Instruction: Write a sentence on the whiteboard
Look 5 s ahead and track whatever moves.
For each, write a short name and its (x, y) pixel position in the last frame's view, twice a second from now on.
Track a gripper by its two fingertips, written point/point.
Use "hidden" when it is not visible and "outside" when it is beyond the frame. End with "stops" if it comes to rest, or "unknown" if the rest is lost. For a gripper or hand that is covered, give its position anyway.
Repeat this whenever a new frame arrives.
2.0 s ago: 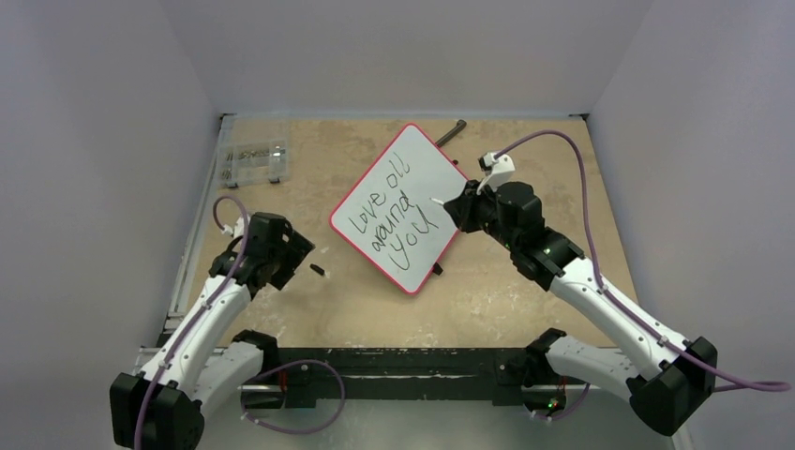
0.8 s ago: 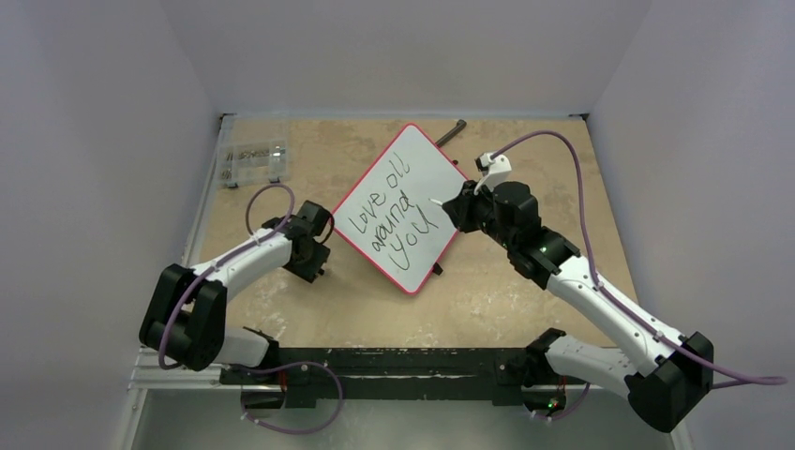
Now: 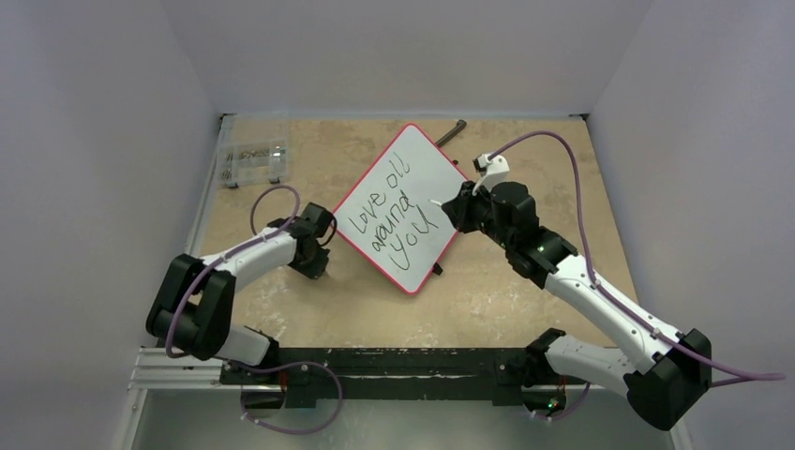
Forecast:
white marker pen: (450, 208) (440, 210) (424, 221) (411, 231) (400, 238) (394, 242) (389, 244) (387, 244) (390, 241) stops
black marker cap: hidden hidden hidden (332, 236) (358, 243) stops
robot's left gripper: (320, 272)/(320, 272) (302, 255)/(302, 254) (294, 230)/(295, 231) (329, 243)/(329, 243) (354, 247)/(354, 247) stops
robot's right gripper: (445, 205)/(446, 204) (439, 207)/(440, 207) (421, 217)/(422, 216) (416, 231)/(417, 230) (403, 237)/(403, 236) (397, 241)/(398, 240) (395, 241)/(396, 240) (392, 242)/(392, 241) (396, 238)/(396, 237) stops

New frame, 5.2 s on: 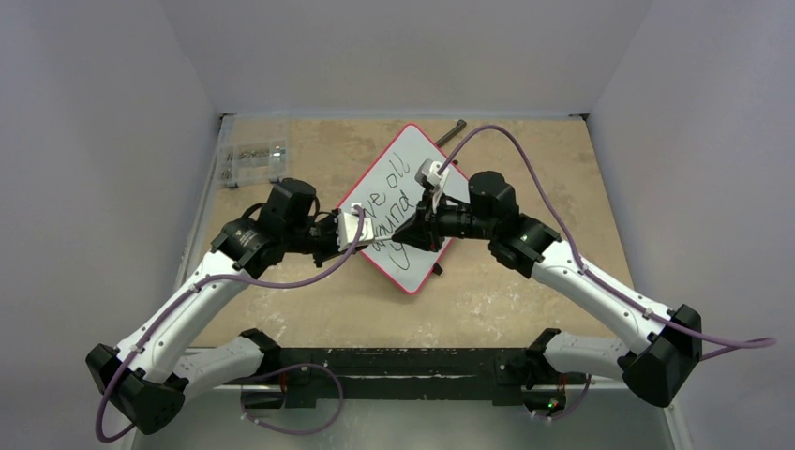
white marker pen: (389, 237) (388, 239) (387, 239) (385, 239) (379, 241) (372, 242) (365, 241) (357, 230) (382, 219) (482, 205) (484, 222)
black marker cap: (360, 246) (361, 246) (361, 246) (361, 247) (360, 249) (358, 251) hidden hidden (355, 226) hidden hidden
robot's left gripper: (356, 249)/(356, 249) (356, 248)/(356, 249) (356, 248)/(356, 249) (356, 248)/(356, 249) (357, 249)/(357, 250) (352, 256)/(352, 256) (341, 260)/(341, 260) (335, 252)/(335, 253) (343, 216)/(354, 241) (333, 205)/(352, 234) (306, 193)/(332, 214)
robot's right gripper: (394, 236)/(394, 235) (393, 238)/(393, 237) (393, 236)/(394, 236) (392, 237)/(392, 236) (387, 240)/(387, 239) (373, 247)/(374, 246) (358, 246)/(359, 246) (350, 234)/(350, 234) (378, 206)/(379, 205) (489, 191)/(490, 191) (495, 219)/(496, 220)

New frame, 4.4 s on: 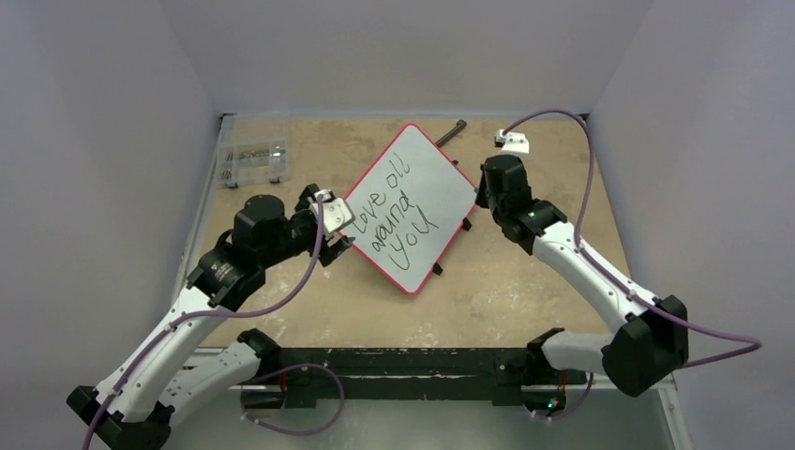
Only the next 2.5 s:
white marker pen: (482, 203) (483, 220) (485, 238) (488, 246) stops
robot's left gripper: (336, 207)/(353, 236) (308, 194)/(334, 215) (303, 192)/(330, 211) (297, 189)/(332, 210) (270, 178)/(313, 185) (256, 178)/(300, 182)
robot's right gripper: (482, 184)/(483, 184) (495, 220)/(496, 220) (482, 222)/(503, 226) (474, 208)/(509, 216) (470, 176)/(502, 177) (469, 198)/(497, 197)

